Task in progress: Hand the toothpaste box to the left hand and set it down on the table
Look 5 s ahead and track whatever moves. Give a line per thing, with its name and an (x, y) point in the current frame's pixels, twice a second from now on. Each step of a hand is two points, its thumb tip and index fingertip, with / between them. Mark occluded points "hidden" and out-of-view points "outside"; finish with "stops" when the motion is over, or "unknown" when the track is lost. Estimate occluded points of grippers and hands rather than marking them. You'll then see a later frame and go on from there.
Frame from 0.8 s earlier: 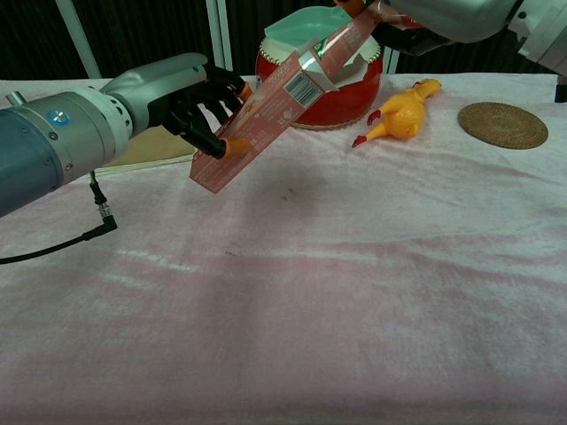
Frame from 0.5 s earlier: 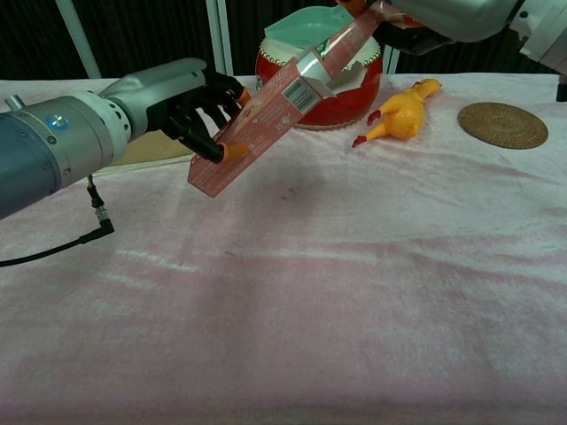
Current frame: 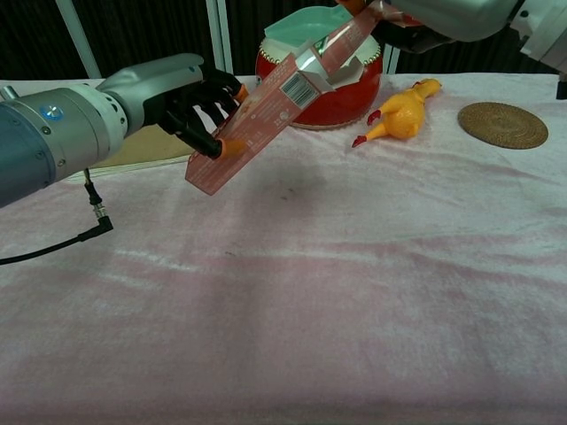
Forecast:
pink Colgate toothpaste box: (252, 125) (252, 132) (257, 134) (265, 128) (278, 113) (270, 87) (247, 66) (214, 102) (173, 185) (172, 211) (172, 211)
left robot hand: (246, 146)/(248, 99) (247, 152)/(251, 107) (252, 154)/(255, 108) (259, 148)/(260, 101) (272, 135)/(269, 85) (266, 111)/(258, 59) (245, 89)/(234, 37) (208, 127)/(206, 76) (164, 202)/(179, 148) (124, 204)/(144, 115) (72, 175)/(89, 53)
right robot hand: (368, 26)/(350, 8) (370, 30)/(353, 12) (370, 29)/(353, 12) (370, 30)/(352, 13) (370, 29)/(361, 6) outside outside outside outside outside outside

